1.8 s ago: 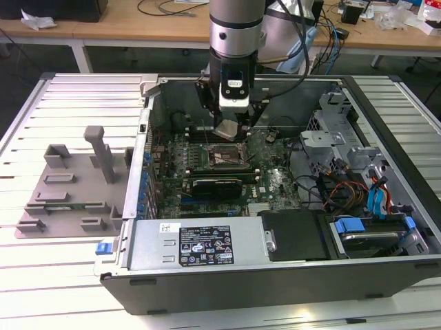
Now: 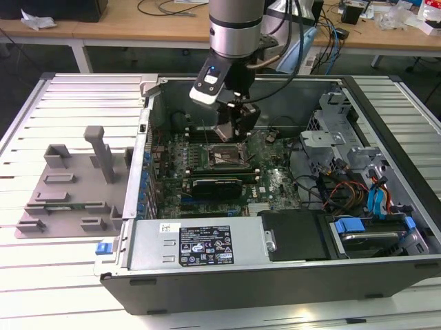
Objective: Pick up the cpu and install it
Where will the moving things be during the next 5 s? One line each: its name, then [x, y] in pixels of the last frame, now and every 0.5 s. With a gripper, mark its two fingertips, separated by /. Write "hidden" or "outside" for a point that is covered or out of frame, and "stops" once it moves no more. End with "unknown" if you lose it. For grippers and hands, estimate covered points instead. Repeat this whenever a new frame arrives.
square silver CPU: [226, 131] [226, 132] [227, 133] [227, 134] [227, 135] [227, 138] [227, 142] [227, 144] [227, 147] stops
gripper: [236, 141]/[225, 128] [235, 142]/[226, 128] [234, 143]/[227, 128] [232, 144]/[229, 129] [233, 146]/[230, 131] [232, 150]/[229, 135] [232, 153]/[229, 138] [231, 155]/[229, 140] [232, 158]/[229, 143] stops

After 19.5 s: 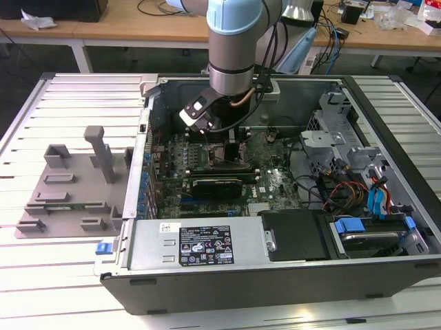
gripper: [230, 163]/[228, 147] [230, 161]/[228, 144] [229, 157]/[228, 149] [229, 152]/[229, 152] [228, 153]/[228, 152] [227, 154]/[227, 154] [227, 156]/[227, 156] [227, 155]/[227, 155] [228, 147]/[228, 147] [228, 140]/[228, 140] [229, 139]/[229, 138]

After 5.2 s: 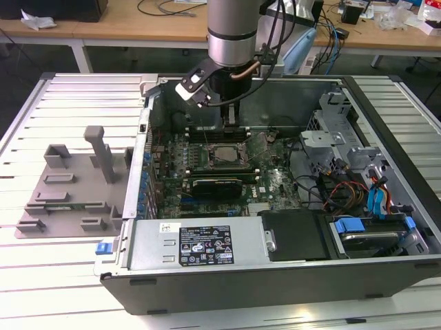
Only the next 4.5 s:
gripper: [229, 139]/[229, 138] [229, 138]/[229, 138] [229, 138]/[229, 138] [229, 137]/[229, 137] [229, 134]/[229, 133] [235, 133]/[235, 133] [245, 133]/[245, 133] [258, 133]/[258, 133] [268, 133]/[268, 133] [276, 134]/[276, 134]

